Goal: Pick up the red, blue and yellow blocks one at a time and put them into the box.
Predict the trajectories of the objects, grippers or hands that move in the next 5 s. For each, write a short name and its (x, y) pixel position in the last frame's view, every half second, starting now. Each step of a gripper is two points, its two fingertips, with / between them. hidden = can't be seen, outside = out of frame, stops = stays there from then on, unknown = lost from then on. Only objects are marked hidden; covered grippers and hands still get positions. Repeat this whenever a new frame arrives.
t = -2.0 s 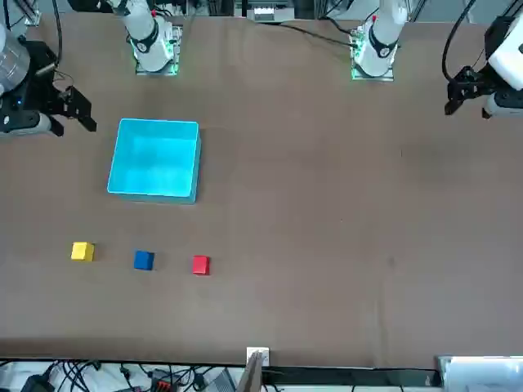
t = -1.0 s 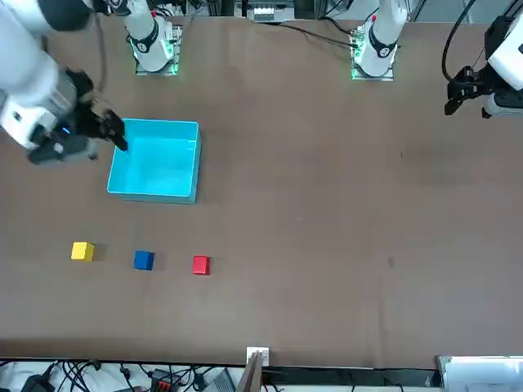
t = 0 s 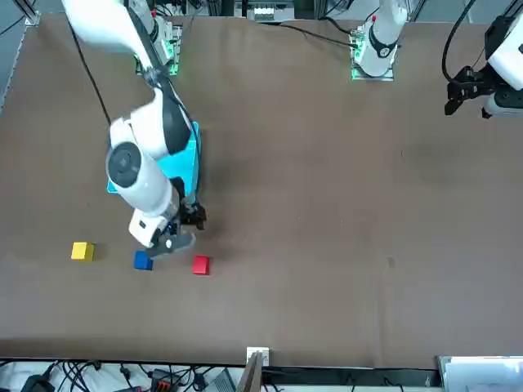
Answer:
red block: (201, 265) (201, 265) (201, 265) (201, 265) (201, 265) (201, 266) (198, 264) (186, 241) (167, 189) (167, 163) (172, 161)
left gripper: (201, 229)/(180, 242) (213, 247)/(192, 261) (215, 258)/(193, 272) (213, 262)/(192, 274) (214, 263)/(194, 274) (211, 264)/(194, 274) (206, 261)/(192, 269) (195, 238)/(179, 246) (176, 186)/(159, 194) (176, 161)/(159, 167) (180, 159)/(164, 165)

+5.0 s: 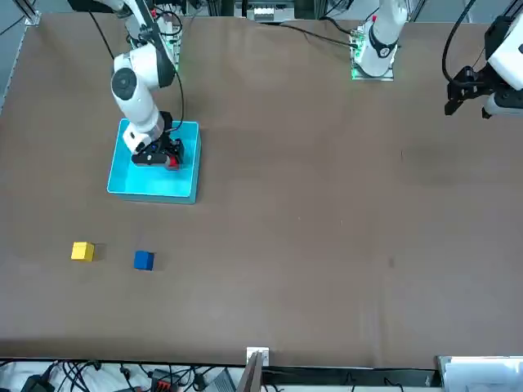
left gripper: (180, 159)/(164, 165) (186, 161)/(171, 166) (188, 163)/(168, 168) (180, 166)/(158, 169) (172, 169)/(147, 171) (167, 222)/(143, 227) (154, 253)/(132, 261) (153, 259)/(133, 266) stops

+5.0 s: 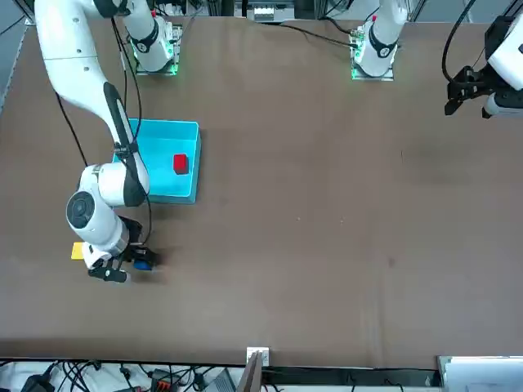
blue block: (144, 261) (144, 261) (142, 260) (139, 239) (144, 192) (150, 165) (154, 158) (157, 154) stops
left gripper: (154, 261)/(136, 266) (154, 261)/(137, 266) (152, 258)/(136, 263) (149, 238)/(132, 242) (153, 192)/(136, 195) (158, 165)/(142, 167) (163, 158)/(146, 160) (165, 154)/(149, 156) (164, 154)/(146, 157) (156, 159)/(133, 162) (134, 196)/(107, 199)

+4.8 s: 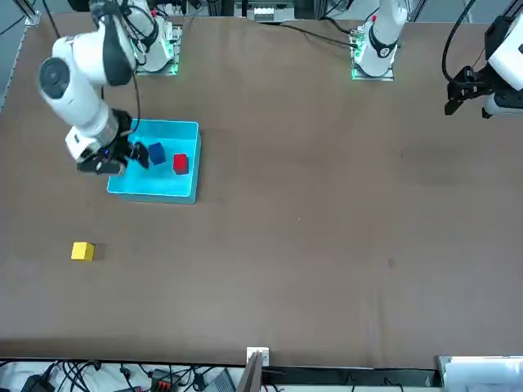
yellow block: (83, 252) (83, 252) (83, 252) (83, 252) (83, 252) (83, 252) (83, 252) (82, 252) (77, 250) (100, 223) (133, 189)
left gripper: (147, 167)/(123, 170) (122, 225)/(92, 229) (109, 238)/(80, 243) (97, 249)/(71, 255) (91, 254)/(69, 257) (90, 256)/(71, 257) (91, 255)/(74, 254) (92, 255)/(76, 251) (87, 253)/(72, 249) (110, 226)/(95, 222) (142, 192)/(127, 188)

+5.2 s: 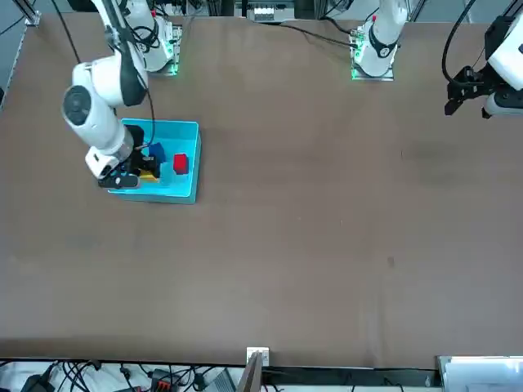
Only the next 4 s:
yellow block: (150, 172) (154, 171) (155, 174) (156, 180) stops
left gripper: (159, 175)/(144, 171) (163, 174)/(149, 170) (164, 177)/(150, 172) (165, 183)/(150, 179) (163, 181)/(144, 180) (150, 165)/(126, 167) (120, 149)/(90, 152) (100, 140)/(66, 146) (89, 136)/(54, 141)

